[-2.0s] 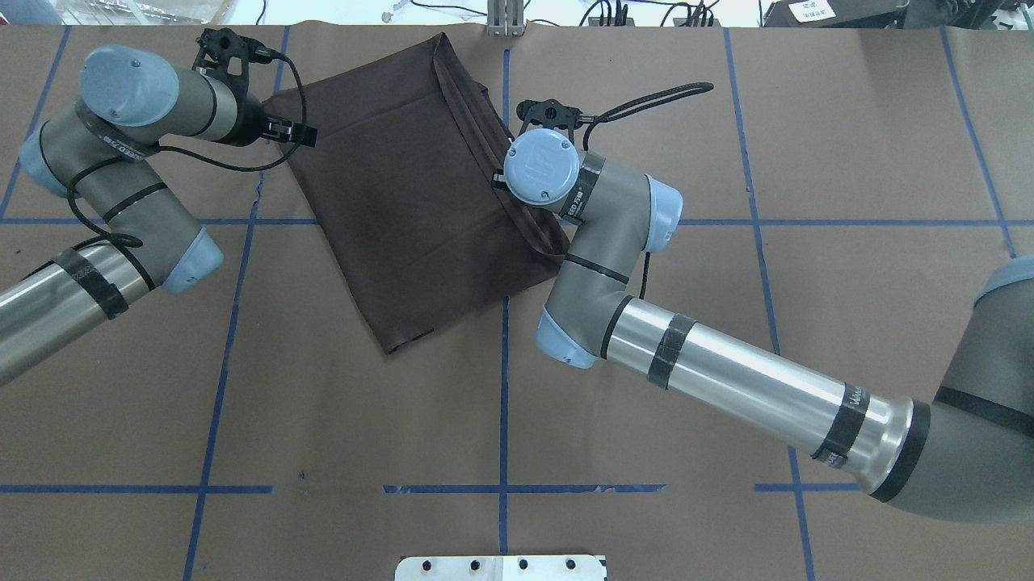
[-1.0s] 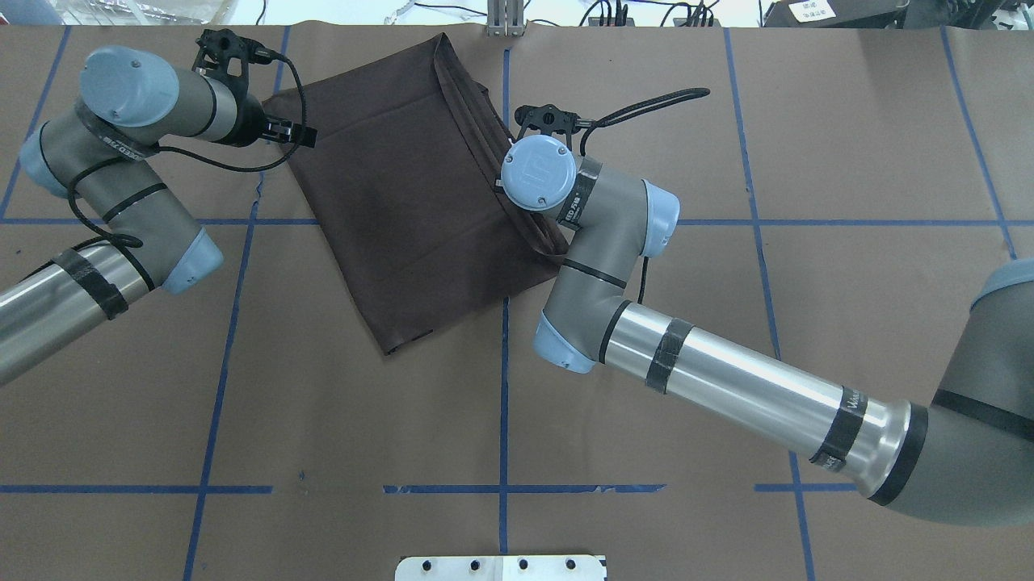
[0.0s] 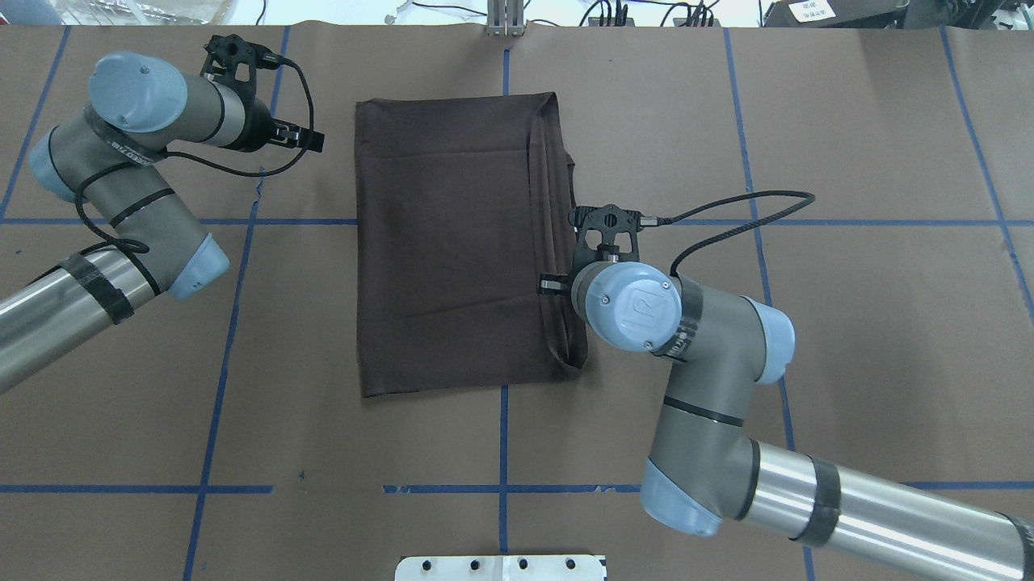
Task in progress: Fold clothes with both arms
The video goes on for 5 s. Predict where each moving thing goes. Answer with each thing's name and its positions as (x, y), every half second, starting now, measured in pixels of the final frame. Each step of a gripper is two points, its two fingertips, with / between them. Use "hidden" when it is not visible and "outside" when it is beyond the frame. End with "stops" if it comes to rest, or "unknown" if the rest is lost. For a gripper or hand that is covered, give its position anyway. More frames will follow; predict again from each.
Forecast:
dark brown garment: (465, 244) (513, 276) (515, 279) (515, 279) (515, 279) (515, 279) (515, 279) (517, 280) (525, 284) stops
robot's left gripper: (269, 132)/(319, 145) (282, 140)/(332, 152) (287, 145)/(337, 156) (290, 151)/(340, 162) (292, 153)/(341, 165) (292, 154)/(341, 166) (291, 154)/(341, 166) (293, 156)/(342, 168) (295, 158)/(344, 170) (297, 157)/(346, 169) (327, 182)/(377, 187)
robot's right gripper: (578, 283)/(579, 283) (630, 323)/(631, 323) (600, 338)/(640, 338) (570, 388)/(620, 376) (590, 385)/(607, 377) (598, 392)/(614, 383) (607, 389)/(607, 389) (623, 382)/(623, 382) (655, 389)/(655, 389) (630, 393)/(666, 386) (609, 337)/(671, 336)

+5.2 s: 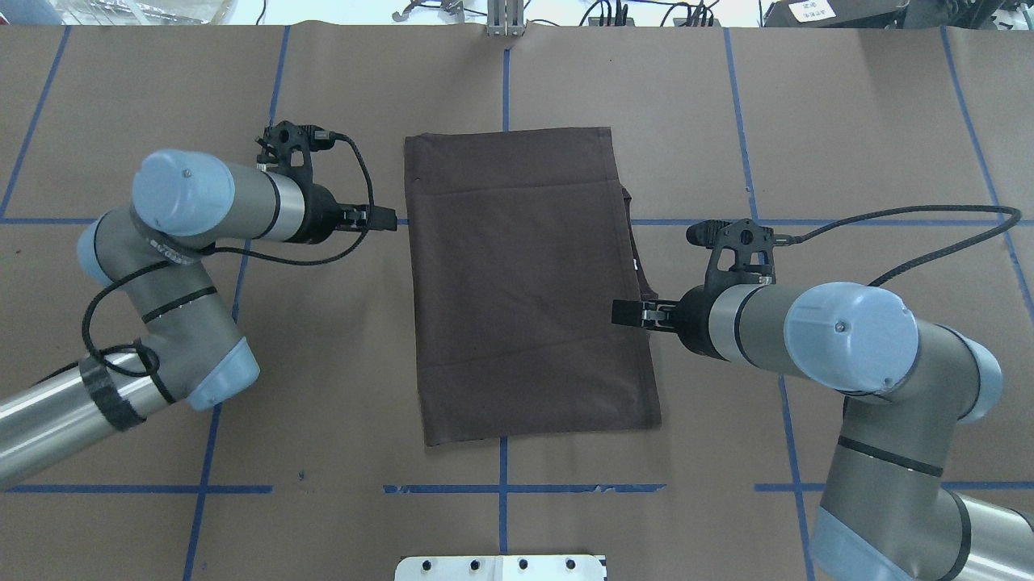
robot's left gripper: (344, 224)/(394, 225) (388, 359)/(441, 349) (421, 426)/(443, 419) (424, 435)/(445, 428) (433, 433)/(439, 431) (437, 431)/(438, 431) (437, 428)/(438, 428) (437, 418)/(438, 418) (436, 413)/(437, 412) stops
robot's right gripper: (620, 314)/(681, 318) (643, 297)/(704, 305) (646, 295)/(706, 303) (647, 294)/(708, 302) (648, 294)/(708, 302) (645, 292)/(703, 304) (624, 290)/(671, 305) (617, 311)/(659, 322) (619, 324)/(648, 331) (620, 334)/(648, 340) (620, 338)/(646, 343)

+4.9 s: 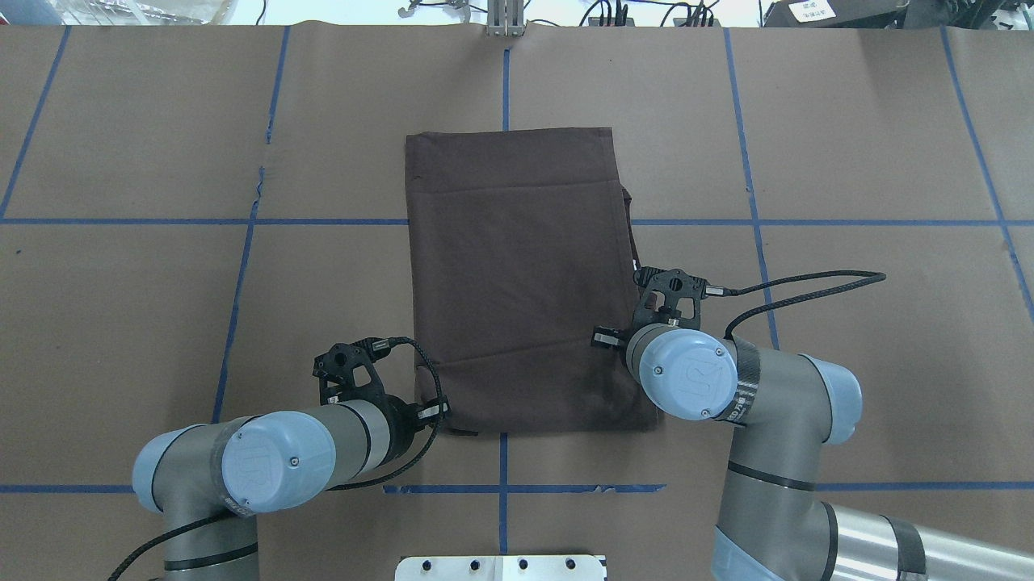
dark brown garment: (528, 284) (528, 284) (528, 284) (528, 284) (528, 284) (528, 284) (528, 284) (528, 284) (528, 284) (527, 289) (532, 350)
robot's left gripper: (433, 411)/(434, 411) (434, 410)/(434, 410) (435, 409)/(435, 409) (438, 410)/(438, 410) (441, 412)/(442, 412) (444, 413)/(444, 413) (443, 414)/(444, 414) (444, 414)/(444, 414) (444, 415)/(445, 415) (447, 419)/(447, 419) (409, 449)/(409, 449)
robot's right gripper: (621, 337)/(646, 343) (633, 341)/(633, 341) (623, 340)/(631, 342) (588, 359)/(633, 373) (583, 383)/(629, 399) (598, 392)/(643, 408) (600, 394)/(643, 409) (597, 395)/(631, 410) (612, 401)/(613, 401) (607, 397)/(608, 397) (628, 440)/(630, 441)

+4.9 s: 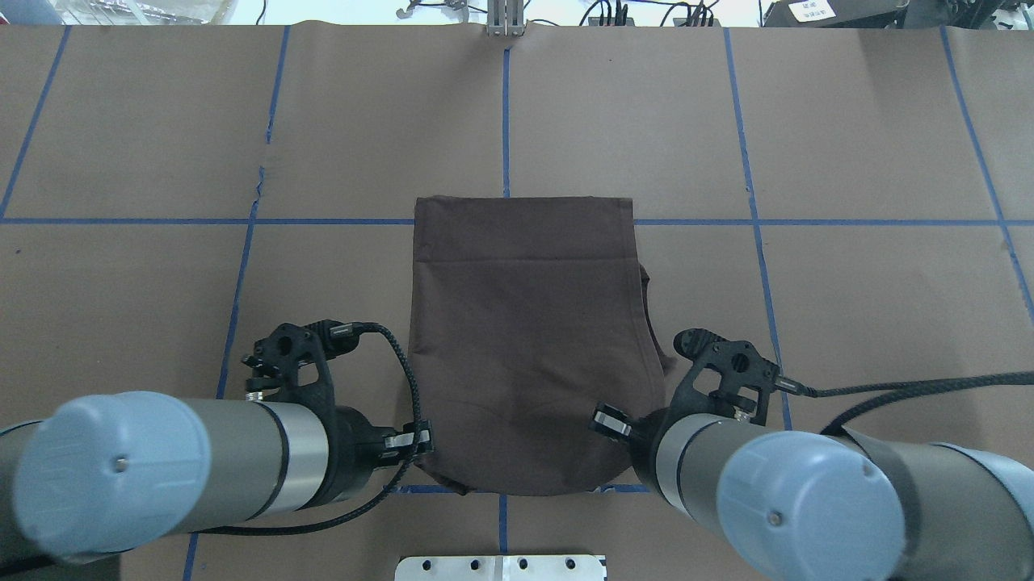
dark brown garment: (533, 345) (527, 377) (527, 365) (527, 346) (527, 333) stops
robot's left gripper: (419, 443)/(420, 443) (395, 445)/(396, 445) (413, 313)/(414, 312) (430, 250)/(431, 250) (431, 249)/(432, 249) (411, 235)/(435, 235) (369, 217)/(427, 223) (367, 217)/(425, 223) (368, 217)/(426, 223) (391, 250)/(449, 255) (431, 297)/(487, 303)
robot's right gripper: (623, 428)/(625, 429) (635, 473)/(637, 473) (619, 401)/(620, 402) (604, 325)/(606, 325) (594, 301)/(596, 302) (582, 284)/(602, 290) (518, 298)/(577, 311) (525, 297)/(583, 304) (570, 224)/(626, 230) (609, 143)/(668, 152) (615, 139)/(676, 149)

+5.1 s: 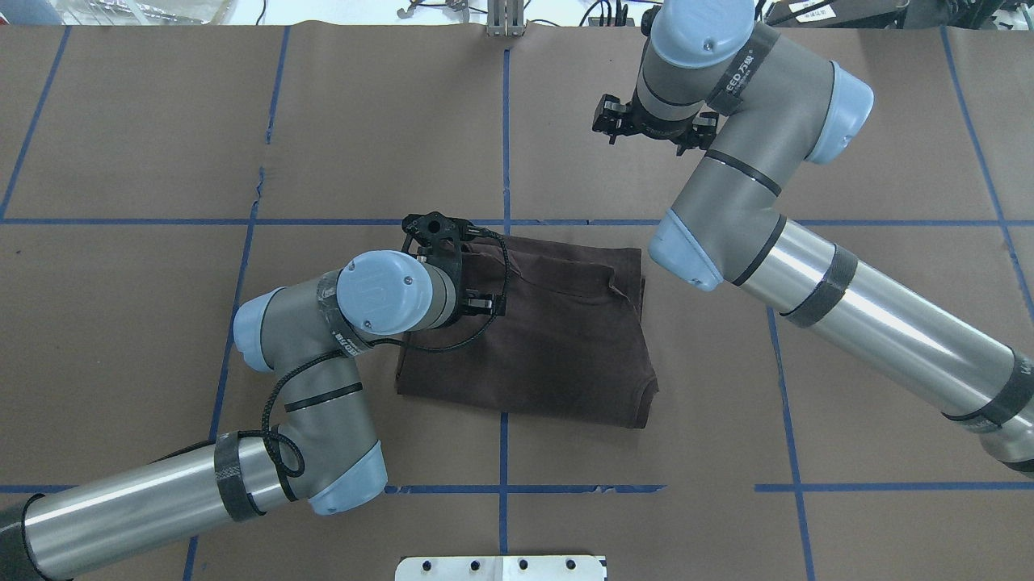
robot's left gripper: (432, 296)/(488, 303) (426, 262)/(481, 265) (393, 197)/(447, 197) (385, 177)/(440, 180) (358, 172)/(412, 178) (210, 132)/(270, 154) outside/(45, 154) outside outside outside outside
robot's right gripper: (616, 140)/(677, 150) (619, 141)/(680, 151) (618, 151)/(678, 161) (588, 176)/(648, 187) (557, 208)/(620, 220) (681, 157)/(750, 158) (945, 151)/(1015, 138) outside outside stops

